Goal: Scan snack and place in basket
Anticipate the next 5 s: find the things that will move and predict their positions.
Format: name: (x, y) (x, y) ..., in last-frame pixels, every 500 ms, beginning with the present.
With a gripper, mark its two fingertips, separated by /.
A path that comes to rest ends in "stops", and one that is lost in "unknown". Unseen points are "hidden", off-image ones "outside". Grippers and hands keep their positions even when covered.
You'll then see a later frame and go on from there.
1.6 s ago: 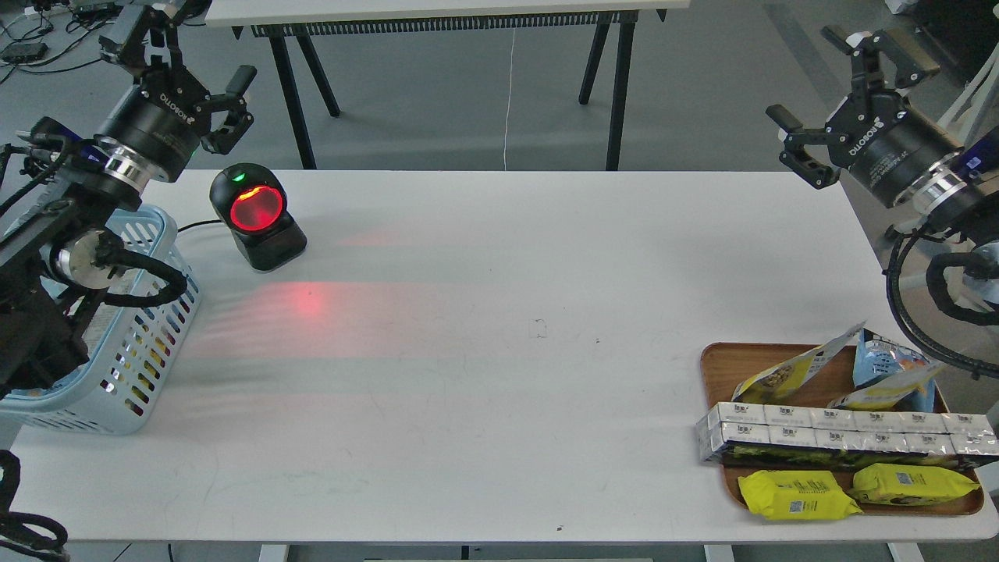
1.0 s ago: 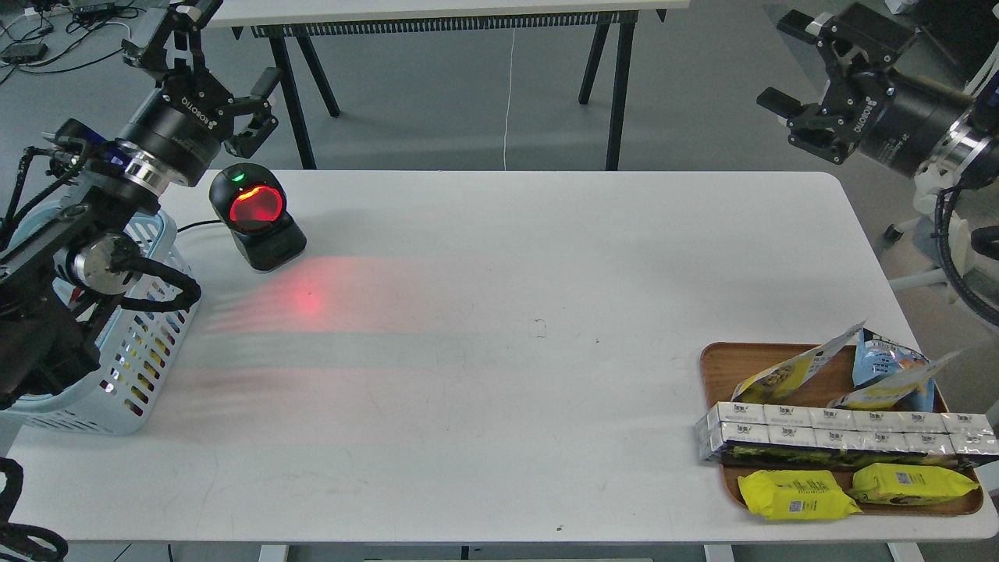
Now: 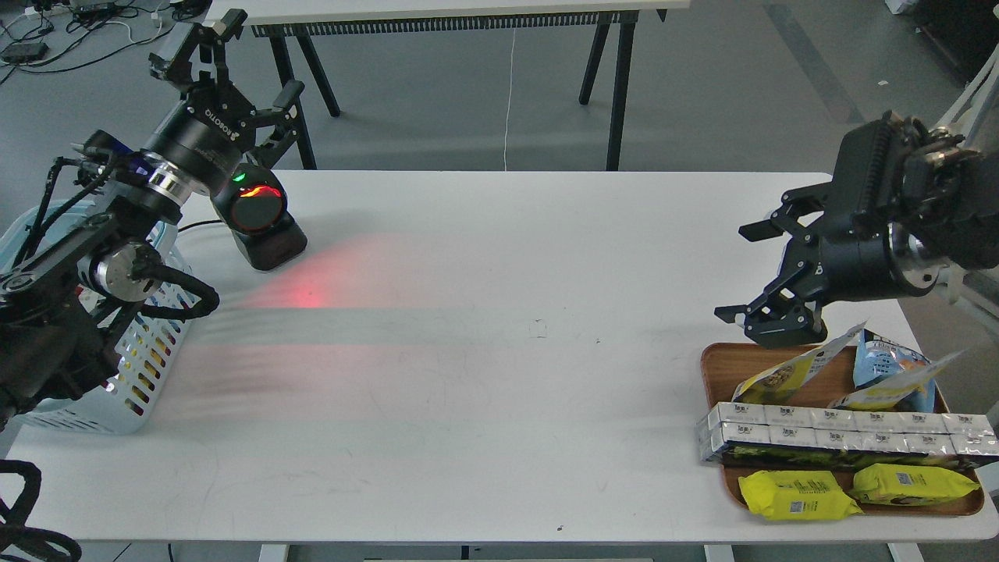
yellow and white snack pouch: (795, 370) (795, 370) (794, 370) (792, 371) (767, 356) (694, 317) (469, 332) (418, 346) (407, 350) stops
robot's left gripper: (255, 33)/(304, 97) (268, 38)/(316, 102) (271, 42)/(318, 105) (270, 45)/(316, 108) (269, 47)/(315, 110) (268, 43)/(314, 106) (261, 25)/(309, 90) (257, 29)/(305, 94) (269, 15)/(309, 82) outside/(424, 11) (457, 286)/(438, 229)
robot's right gripper: (718, 315)/(740, 242) (745, 391)/(761, 322) (765, 389)/(785, 324) (781, 362)/(796, 325) (775, 346)/(775, 346) (687, 269)/(687, 269) (469, 327)/(469, 327) (417, 371)/(430, 303) (356, 155)/(407, 111) outside (969, 21)/(888, 90)

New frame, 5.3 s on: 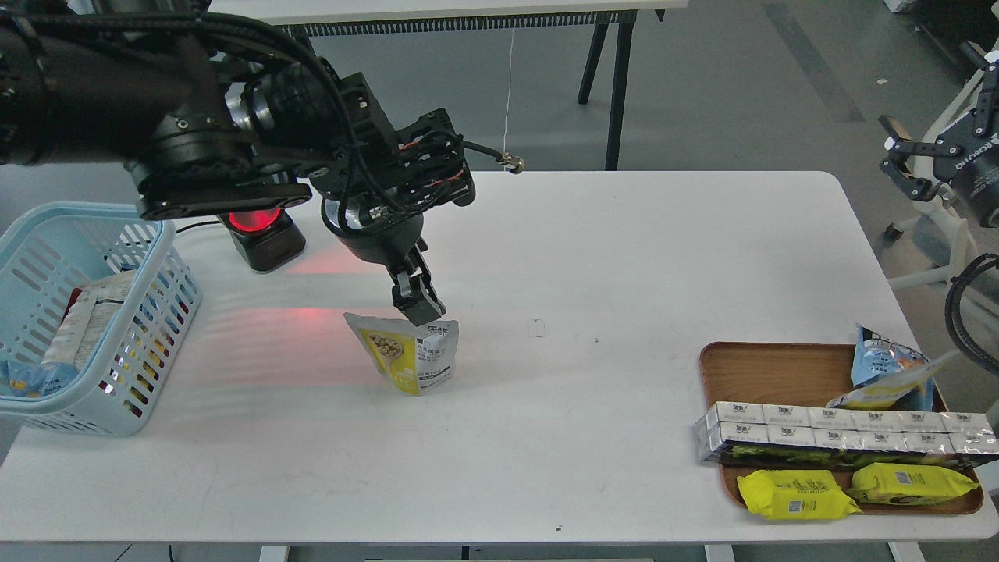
yellow and white snack pouch: (407, 350) (407, 350) (409, 347) (400, 317) (353, 206) (310, 203) (209, 208) (78, 151) (6, 197) (25, 235) (44, 272)
robot's left gripper: (436, 317)/(420, 260) (395, 362)/(384, 314) (415, 343)/(415, 343) (408, 316)/(408, 316) (346, 171)/(346, 171) (319, 202)/(319, 202) (220, 222)/(220, 222) (91, 133)/(91, 133) outside (52, 281)/(49, 278) (79, 272)/(29, 232)
robot's right gripper: (966, 53)/(889, 118) (959, 68)/(885, 131) (961, 91)/(889, 153) (968, 92)/(896, 154) (975, 94)/(903, 156) (969, 100)/(897, 160) (968, 99)/(896, 159) (966, 103)/(895, 163) (955, 110)/(885, 169) stops

